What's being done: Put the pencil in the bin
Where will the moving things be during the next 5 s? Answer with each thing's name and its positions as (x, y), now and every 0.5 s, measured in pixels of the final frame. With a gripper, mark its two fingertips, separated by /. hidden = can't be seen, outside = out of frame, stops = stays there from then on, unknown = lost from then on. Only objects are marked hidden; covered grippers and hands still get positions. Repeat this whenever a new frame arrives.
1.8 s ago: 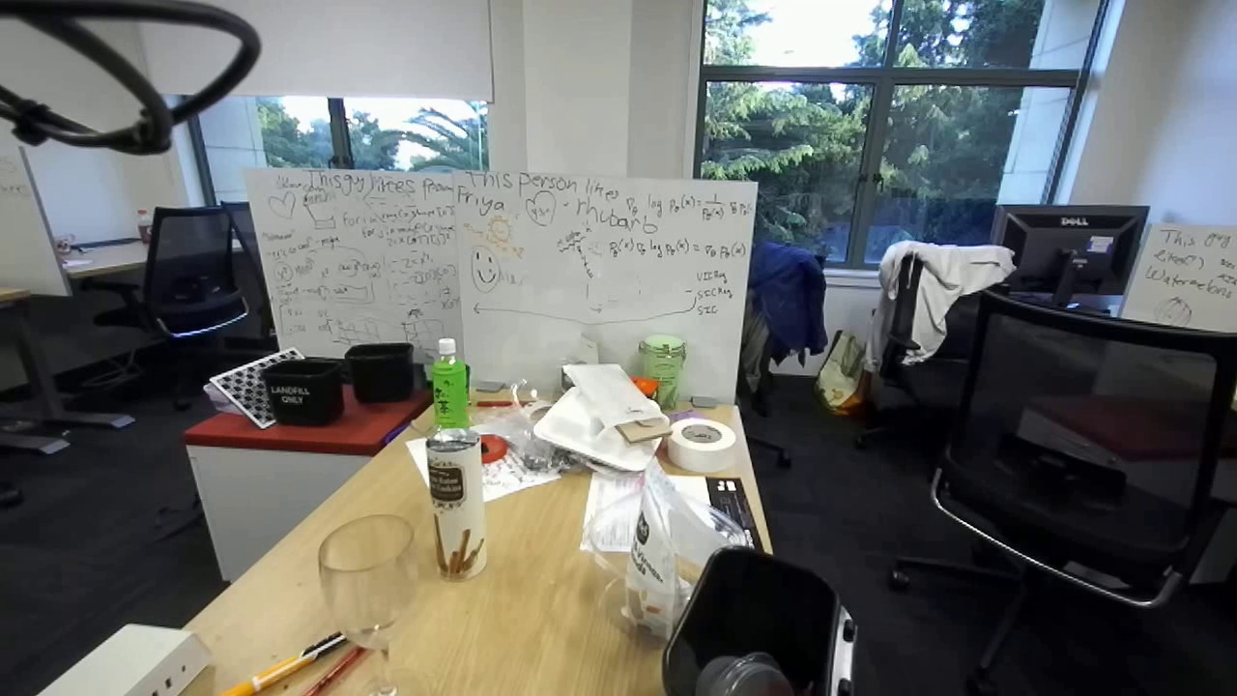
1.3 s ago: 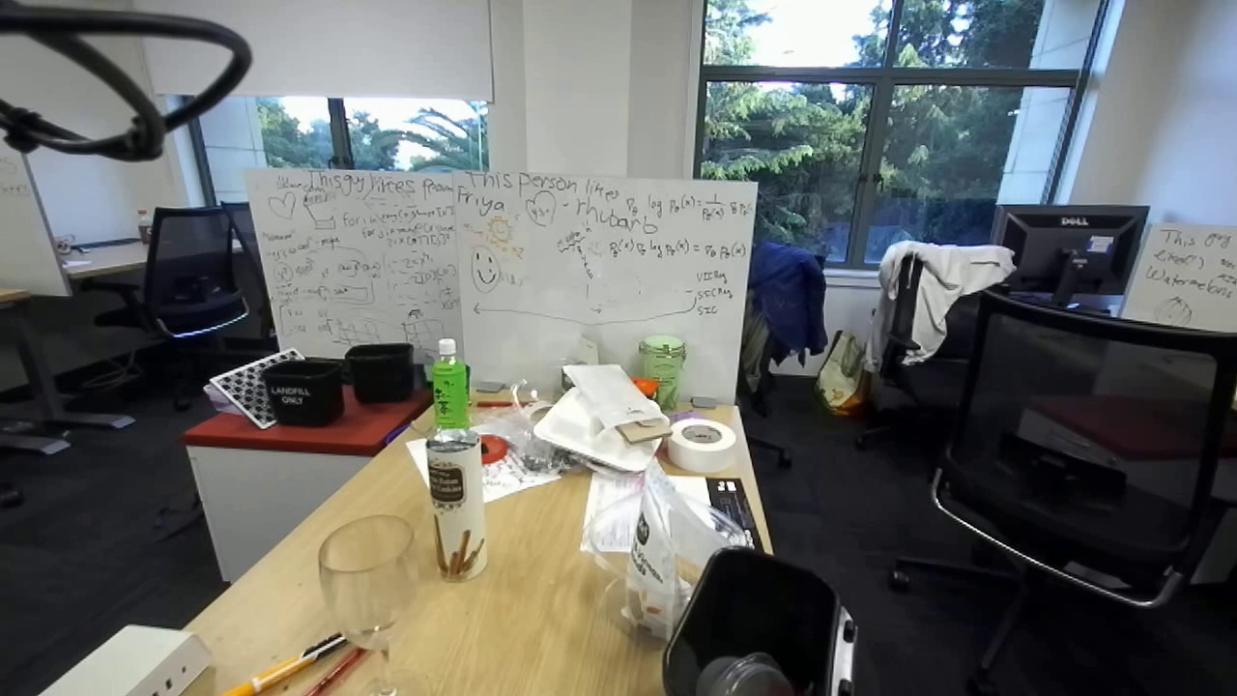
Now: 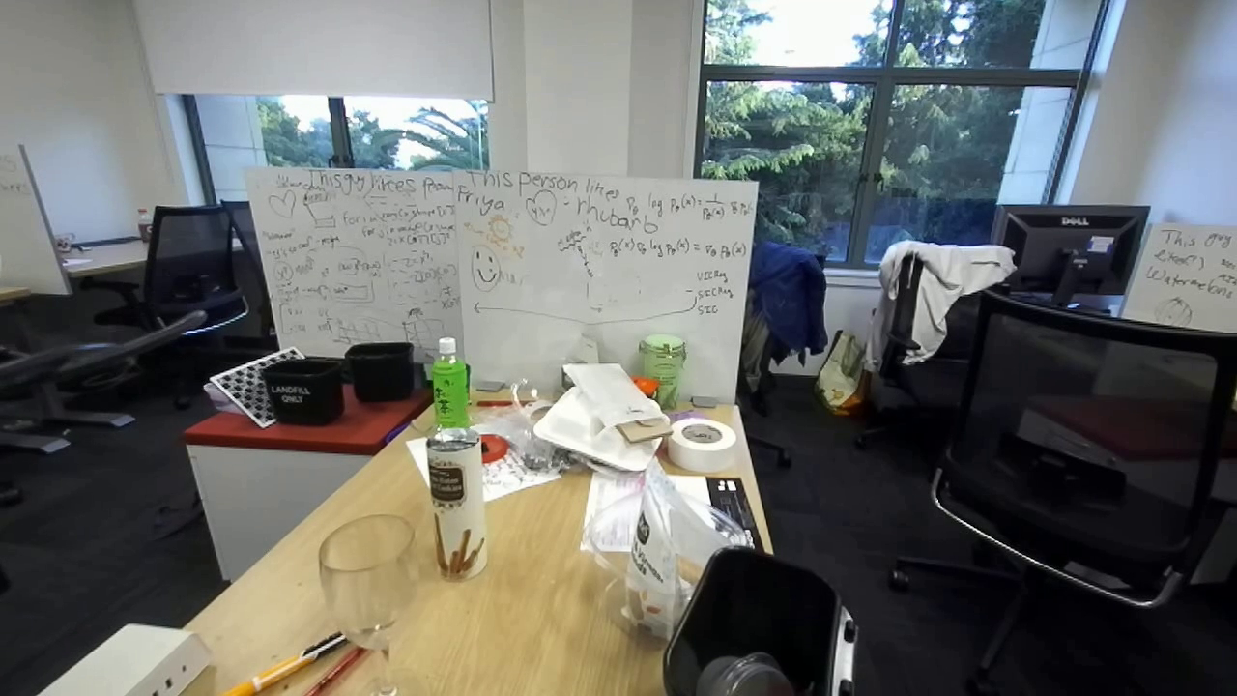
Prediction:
black robot gripper: outside outside (116, 677)/(97, 630) (148, 689)/(134, 646) (166, 694)/(156, 658) outside outside outside outside outside outside

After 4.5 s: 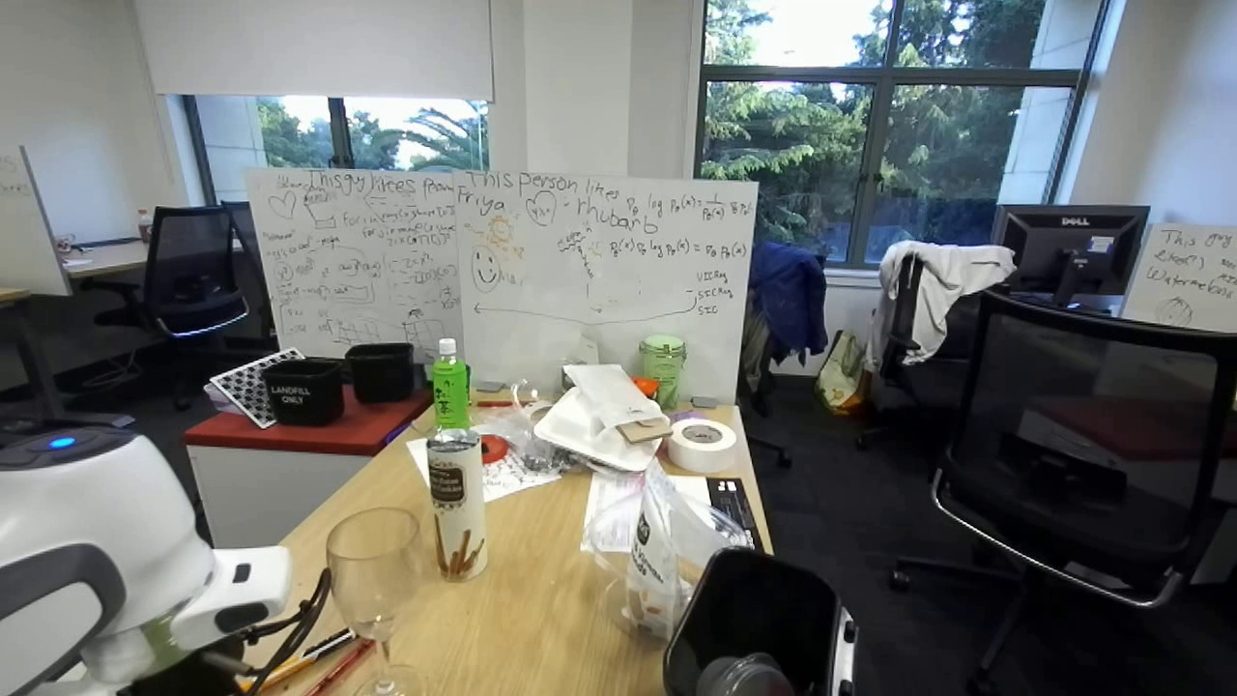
red pencil: (336, 673) (321, 657) (305, 641) (288, 621) (257, 538) (244, 439) (381, 296) (484, 305) (491, 305) (505, 368) (532, 412)
yellow marker with black cap: (294, 665) (273, 659) (252, 653) (232, 648) stops
black robot gripper: outside outside outside (216, 682)/(219, 663) (205, 594)/(205, 577) (212, 490)/(207, 475) (344, 363)/(334, 350) (429, 396)/(414, 381) (435, 398)/(419, 383) (449, 456)/(436, 441) (467, 486)/(457, 471)

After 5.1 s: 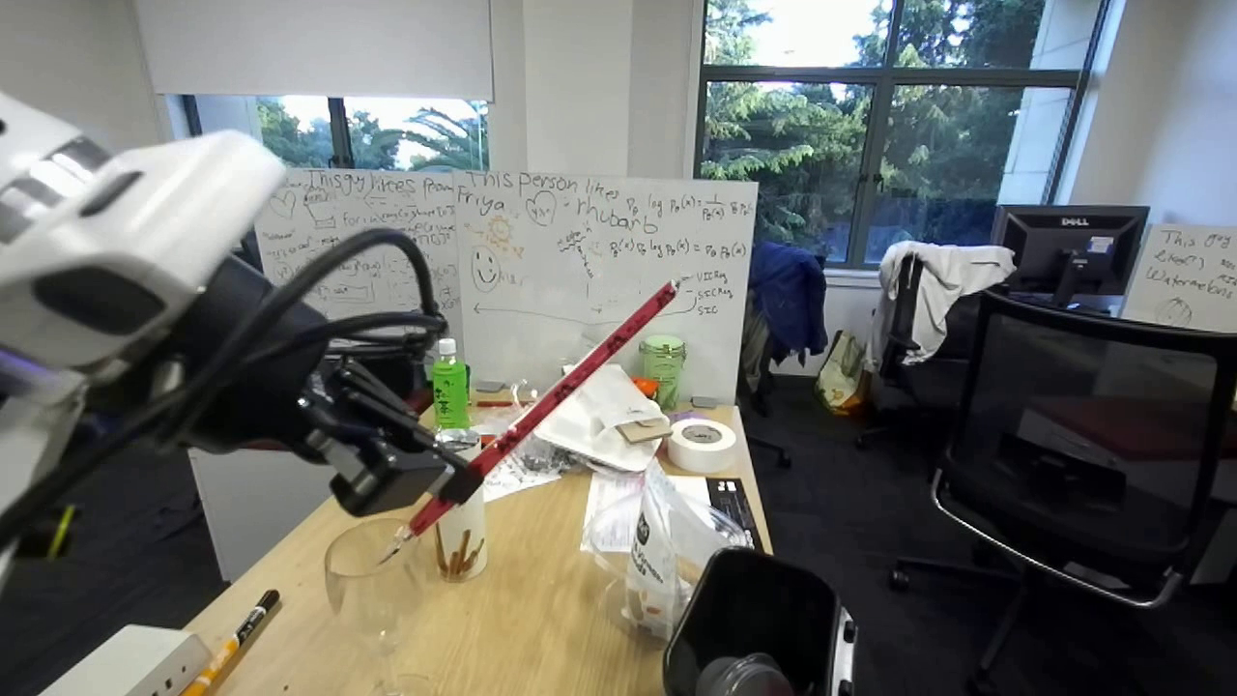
red pencil: (535, 418) (550, 483) (554, 502) (558, 517) (568, 512) (592, 541) (630, 572) (661, 580) (647, 597) (658, 623) (691, 630)
black robot gripper: (470, 489)/(460, 474) (481, 536)/(473, 519) (487, 550)/(479, 532) (492, 562)/(485, 543) (504, 551)/(502, 532) (535, 569)/(541, 552) (574, 595)/(582, 577) (609, 600)/(618, 584) (591, 617)/(601, 599) (615, 640)/(623, 625) (652, 644)/(660, 628)

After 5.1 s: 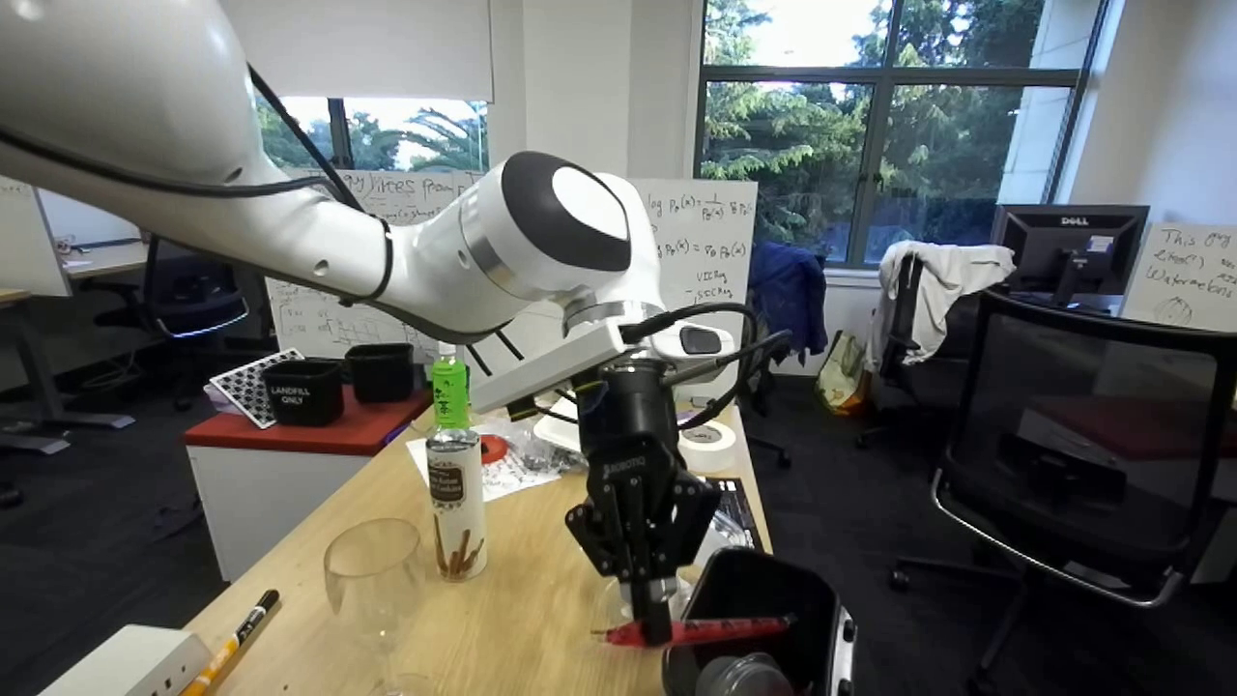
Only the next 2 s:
red pencil: (696, 630) (696, 677) (702, 686) stops
black robot gripper: (657, 644)/(665, 628) (663, 629)/(708, 617) (649, 591)/(740, 573) (601, 543)/(702, 536) (514, 489)/(605, 507)

